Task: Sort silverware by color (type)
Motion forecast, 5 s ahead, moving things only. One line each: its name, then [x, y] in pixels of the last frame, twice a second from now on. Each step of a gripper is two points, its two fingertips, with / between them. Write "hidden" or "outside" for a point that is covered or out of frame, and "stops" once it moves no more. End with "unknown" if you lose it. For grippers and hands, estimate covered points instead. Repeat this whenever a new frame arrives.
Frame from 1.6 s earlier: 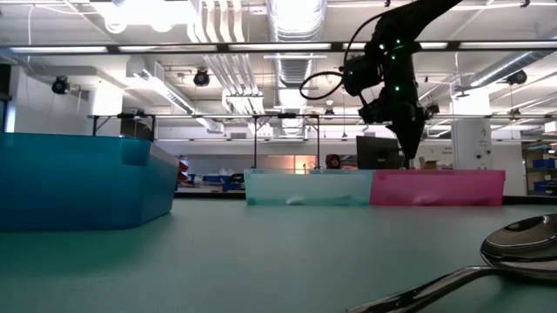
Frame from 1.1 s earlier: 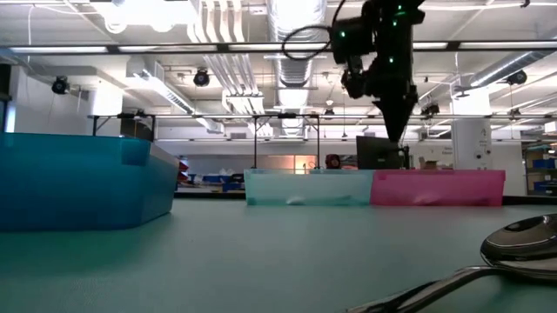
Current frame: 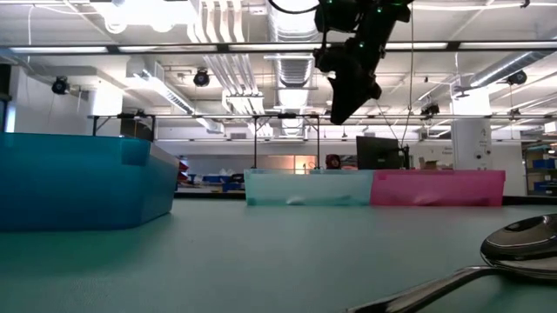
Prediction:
robot's left gripper: outside outside outside outside outside outside outside [92, 106]/[81, 94] [112, 167]/[116, 162] [84, 238]/[89, 248] [91, 254]/[91, 255]

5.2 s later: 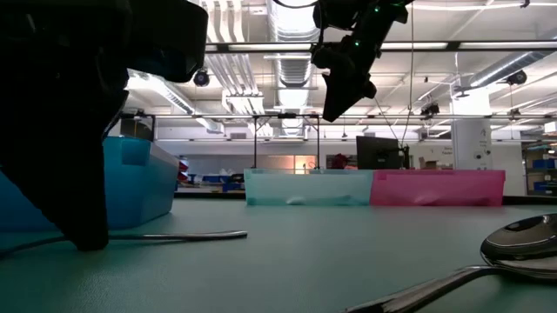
shiny metal spoon: [484, 270] [484, 270] [484, 270] [484, 270] [484, 270] [484, 270] [484, 270] [464, 272] [403, 269] [305, 235] [218, 132]
slender metal utensil: [91, 238] [67, 147] [45, 95] hidden hidden hidden hidden hidden hidden hidden hidden
robot's left gripper: [90, 254]/[90, 254] [121, 113]/[121, 113] [34, 92]/[34, 92] [20, 147]/[15, 148] [91, 98]/[81, 84] [186, 134]/[183, 128] [339, 171]/[386, 173] [371, 258]/[449, 285] [373, 306]/outside [306, 241]/[306, 241] [193, 118]/[193, 118]

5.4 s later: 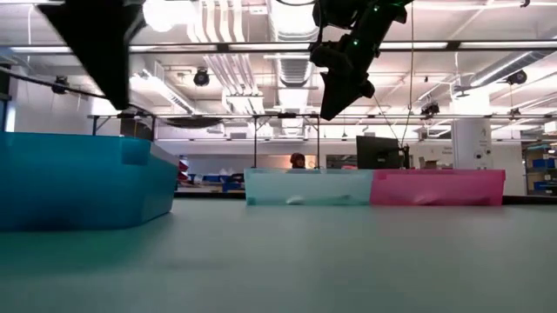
robot's left gripper: [125, 108]/[125, 108] [74, 127]/[73, 127] [90, 126]/[88, 127] [105, 124]/[100, 125] [119, 97]/[112, 95] [132, 82]/[125, 77] [135, 94]/[130, 90] [153, 96]/[149, 92] [157, 100]/[156, 98] [148, 102]/[149, 101] [143, 95]/[144, 93]

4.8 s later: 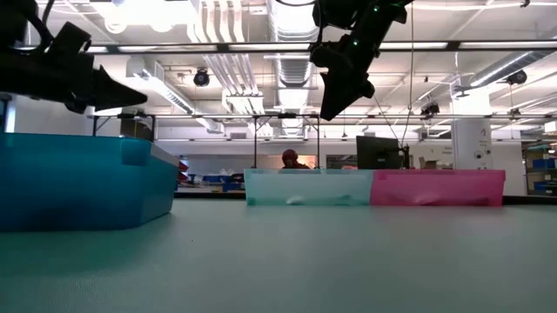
robot's right gripper: [324, 118]/[328, 120] [324, 118]/[328, 120] [324, 118]/[328, 120] [324, 118]/[328, 120] [322, 117]/[326, 119] [319, 74]/[324, 78] [363, 61]/[365, 66] [404, 72]/[404, 76] [419, 72]/[420, 76] [428, 86]/[431, 89] [429, 93]/[432, 96]

